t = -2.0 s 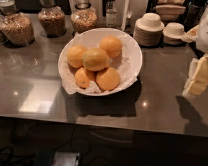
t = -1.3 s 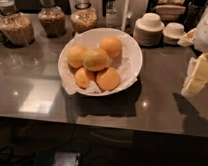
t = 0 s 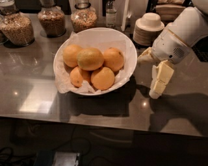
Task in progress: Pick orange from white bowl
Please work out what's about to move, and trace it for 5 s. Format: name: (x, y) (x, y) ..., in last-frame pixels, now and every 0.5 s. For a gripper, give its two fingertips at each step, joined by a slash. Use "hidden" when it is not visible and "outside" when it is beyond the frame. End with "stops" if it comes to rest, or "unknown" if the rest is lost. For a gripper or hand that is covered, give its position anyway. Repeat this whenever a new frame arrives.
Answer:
robot gripper: (153, 97)/(136, 61) (153, 96)/(136, 61) (156, 89)/(142, 54) (160, 77)/(151, 43) (165, 66)/(160, 33) (146, 67)/(143, 34) (138, 65)/(136, 28) (138, 55)/(140, 9) (137, 54)/(139, 9) (141, 45)/(143, 11) (147, 21)/(145, 1)

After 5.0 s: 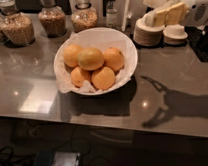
robot gripper: (147, 21)/(145, 1) outside outside outside outside (77, 16)/(92, 0) (74, 37)/(90, 0) (75, 63)/(90, 26) (76, 74)/(90, 39) (78, 77)/(91, 47) (78, 73)/(86, 53)

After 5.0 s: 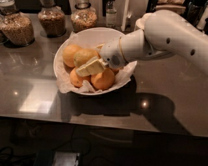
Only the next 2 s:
greenish orange: (87, 60) (85, 62) (81, 61) (87, 44) (104, 27)
robot gripper: (78, 73)/(86, 53) (77, 75)/(85, 56) (74, 74)/(83, 55) (79, 62)/(88, 35) (93, 51)/(102, 15)

